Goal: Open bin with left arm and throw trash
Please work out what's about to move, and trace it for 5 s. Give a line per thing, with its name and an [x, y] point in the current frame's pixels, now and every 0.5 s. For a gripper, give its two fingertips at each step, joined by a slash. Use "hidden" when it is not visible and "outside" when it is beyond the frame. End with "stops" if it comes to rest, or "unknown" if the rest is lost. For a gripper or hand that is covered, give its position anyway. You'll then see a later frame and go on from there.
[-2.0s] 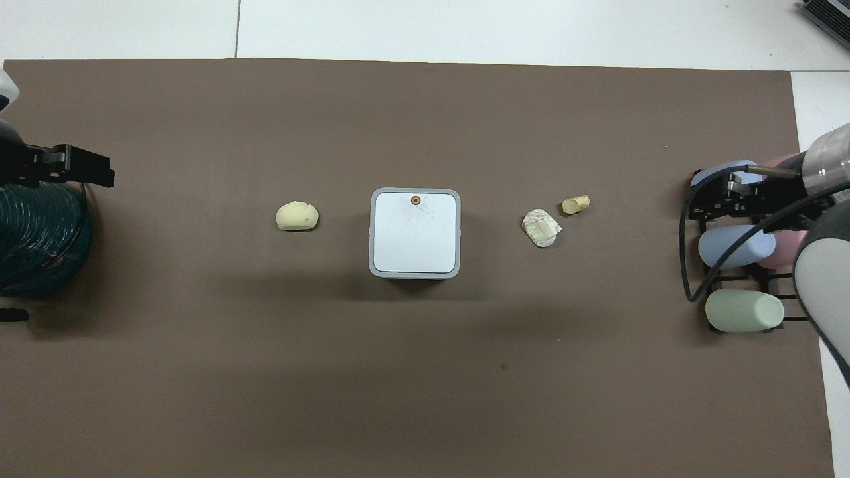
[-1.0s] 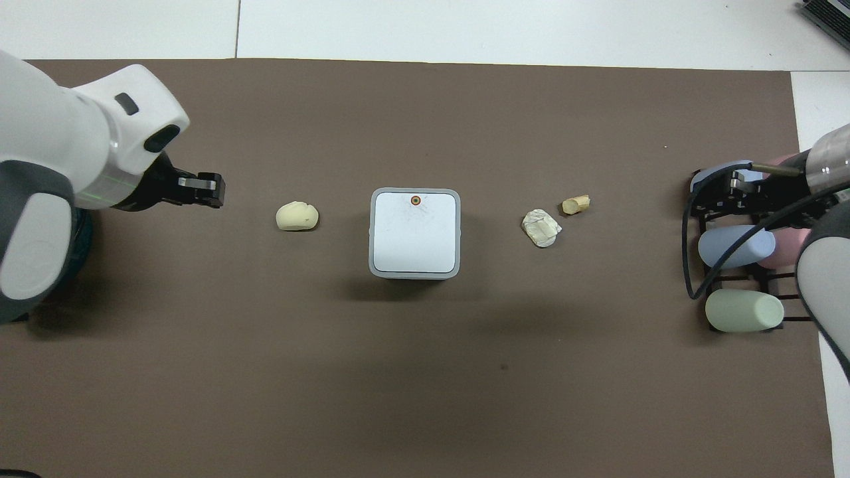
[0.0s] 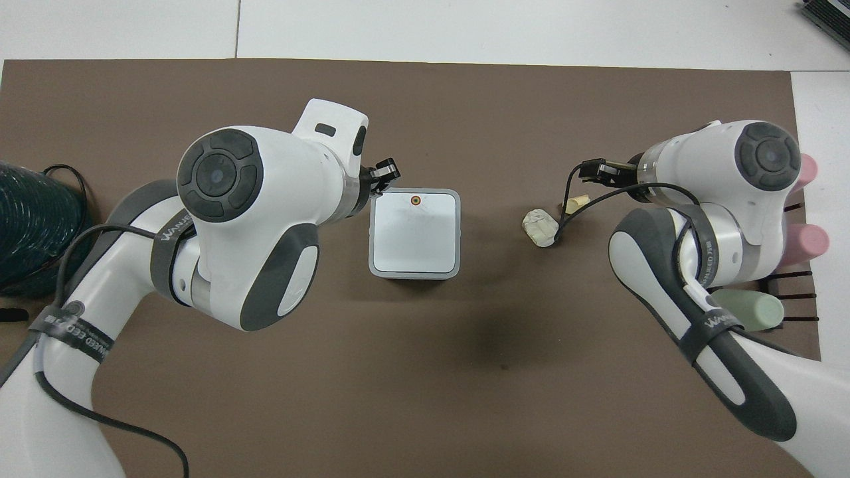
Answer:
white bin lid: [414, 232] [414, 232] [414, 232] [414, 232] [414, 242] [414, 259] stops
small tan scrap: [575, 204] [575, 204] [576, 204] [576, 182] hidden hidden hidden hidden hidden hidden [424, 219]
robot's left gripper: [375, 188]/[374, 188] [401, 189]/[401, 190] [413, 194]/[412, 195] [413, 196]/[412, 196] [404, 208]/[404, 208] [332, 191]/[331, 191] [276, 175]/[272, 176] [281, 190]/[244, 199] [300, 198]/[265, 206] [298, 205]/[284, 209] [298, 196]/[292, 198]
robot's right gripper: [638, 187]/[591, 176] [607, 207]/[564, 199] [587, 206]/[570, 205] [581, 188]/[578, 188] [551, 171]/[548, 170] [516, 168]/[513, 166] [450, 215]/[446, 213] [429, 236]/[417, 230] [453, 231]/[406, 205] [498, 208]/[450, 188] [553, 205]/[508, 201]

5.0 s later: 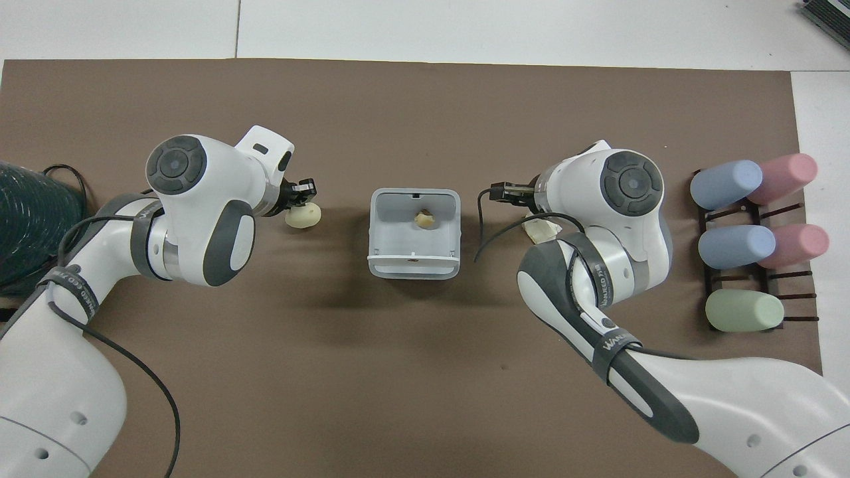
pale yellow trash wad: [301, 214] [340, 208] [414, 240] [411, 258] stops
crumpled white paper: [541, 227] [542, 227] [547, 227] [550, 221] [542, 206] [529, 206] [417, 235] [401, 228] stops
robot's left gripper: [299, 198]/[292, 200] [341, 182]/[336, 184] [409, 211]/[395, 216] [397, 195]/[356, 213] [217, 166]/[171, 176] [83, 172]/[17, 174] [97, 175]/[22, 174] [119, 185]/[48, 183] [109, 187]/[37, 187] stops
robot's right gripper: [551, 203]/[506, 198] [572, 223]/[533, 226] [552, 225]/[550, 225] [554, 218]/[552, 218] [535, 195]/[533, 195] [452, 215]/[450, 214] [434, 230]/[410, 221] [447, 238]/[404, 223] [442, 249]/[402, 239] [515, 223]/[461, 216] [618, 194]/[553, 187]

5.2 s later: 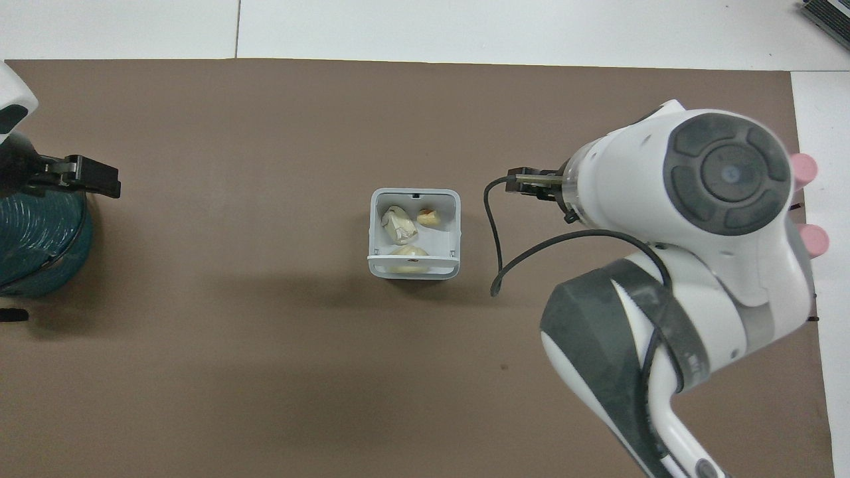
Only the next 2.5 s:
robot's right gripper: [656, 199]/[590, 193] [715, 210]/[646, 203] [739, 206]/[669, 198] [751, 207]/[681, 199] [760, 219]/[690, 210] [769, 231]/[698, 221]

